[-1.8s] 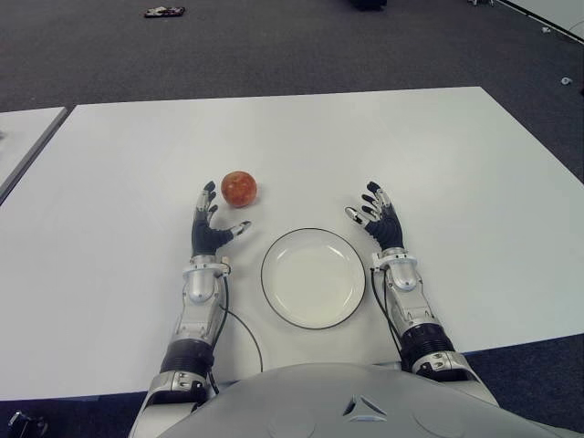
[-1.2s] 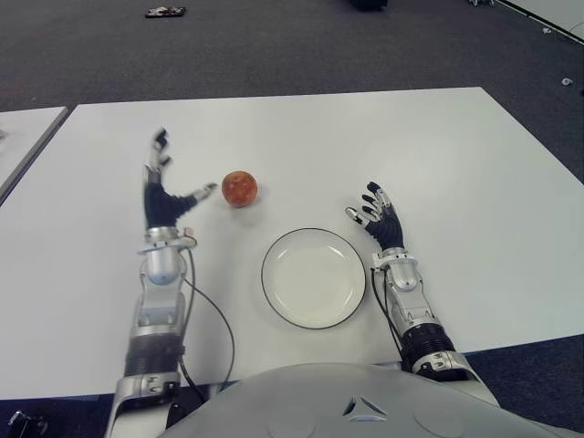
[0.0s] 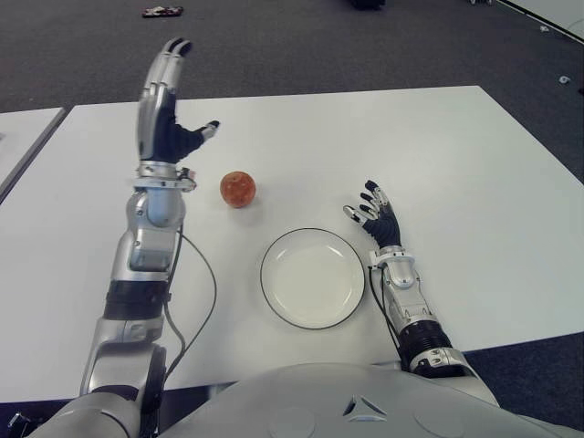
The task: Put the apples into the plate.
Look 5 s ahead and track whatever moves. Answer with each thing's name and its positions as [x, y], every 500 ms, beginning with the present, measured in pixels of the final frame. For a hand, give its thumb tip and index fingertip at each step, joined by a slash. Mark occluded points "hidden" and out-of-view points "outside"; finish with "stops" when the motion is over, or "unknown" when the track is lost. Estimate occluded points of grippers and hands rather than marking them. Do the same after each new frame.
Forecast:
red apple: [239, 189] [239, 189] [239, 189] [239, 189] [239, 189] [238, 187] [234, 184] [230, 180] stops
left robot hand: [218, 122]/[182, 38] [256, 133]/[238, 51] [283, 148]/[277, 67] [283, 162]/[280, 91] [276, 176]/[277, 114] [254, 184]/[261, 130] [240, 185]/[252, 135] [232, 183]/[247, 135] [231, 184]/[249, 136] [234, 184]/[253, 135] [234, 182]/[247, 131]

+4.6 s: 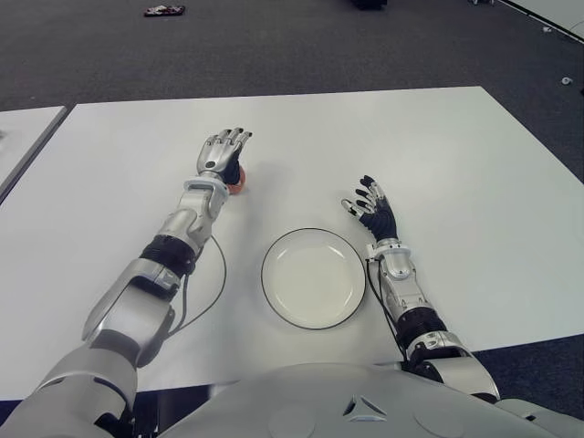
left robot hand: [234, 183]/[251, 134] [235, 181]/[246, 130] [231, 179]/[233, 128] [219, 185]/[213, 137] [224, 190]/[212, 145] [222, 196]/[213, 155] [225, 197]/[216, 156] [228, 195]/[220, 154] [232, 193]/[224, 152] [236, 192]/[227, 151] [238, 191]/[230, 150]

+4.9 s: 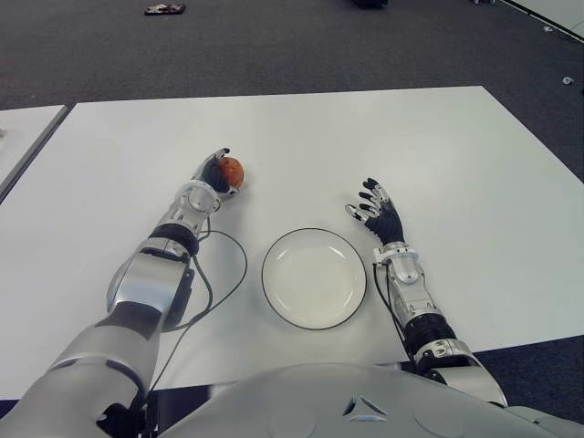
red apple: [227, 174] [229, 174] [230, 175] [245, 179] [261, 183] [264, 193] stops
left robot hand: [237, 192]/[229, 150] [239, 191]/[231, 151] [233, 194]/[227, 154] [235, 196]/[236, 165] [237, 197]/[245, 177] [238, 198]/[247, 184] [238, 198]/[245, 182] [238, 198]/[245, 182] [236, 196]/[243, 184] [227, 192]/[231, 182] [204, 185]/[204, 164]

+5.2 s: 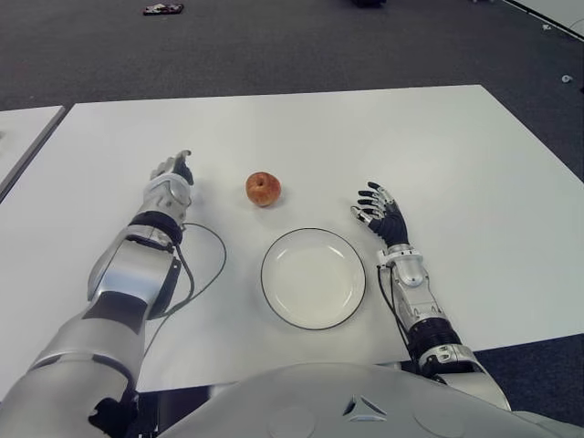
left robot hand: [192, 183]/[190, 152] [193, 170]/[183, 138] [211, 151]/[195, 119] [231, 139]/[219, 103] [246, 131]/[243, 93] [255, 136]/[253, 99] [262, 149]/[258, 108] [269, 162]/[264, 117] [271, 166]/[269, 122] [271, 169]/[275, 127] [272, 169]/[277, 128]
right robot hand: [351, 207]/[369, 183] [350, 209]/[366, 185] [350, 209]/[362, 188] [350, 209]/[360, 189] [350, 208]/[359, 190] [350, 207]/[357, 190] [349, 206]/[355, 191] [349, 205]/[353, 191] stops

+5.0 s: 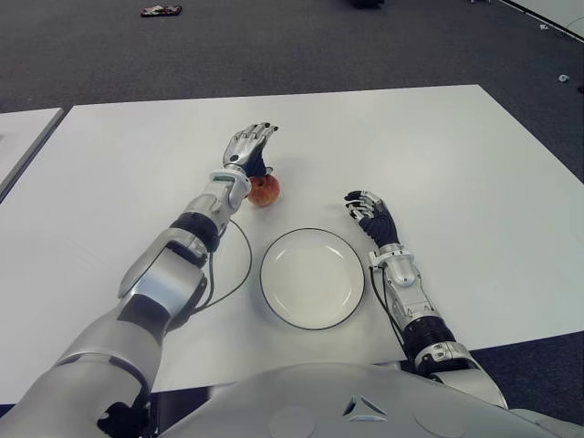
left robot hand: [272, 169]/[277, 128] [280, 173]/[284, 131] [285, 179]/[285, 136] [285, 177]/[281, 130] [287, 174]/[279, 125] [285, 179]/[278, 131] [283, 184]/[276, 136] [284, 184]/[276, 137] [285, 188]/[278, 142] [285, 194]/[279, 149] [285, 199]/[280, 154]

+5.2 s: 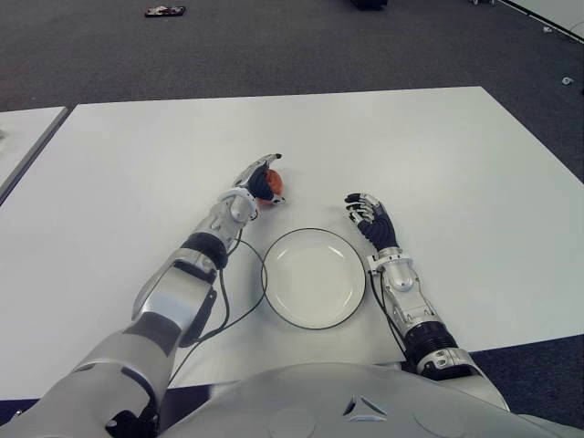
left robot hand: [285, 201]/[281, 156] [285, 201]/[281, 157] [285, 201]/[281, 157] [285, 201]/[280, 165] [291, 196]/[276, 170] [293, 188]/[275, 173] [286, 179]/[276, 174] [280, 176]/[275, 174] stops

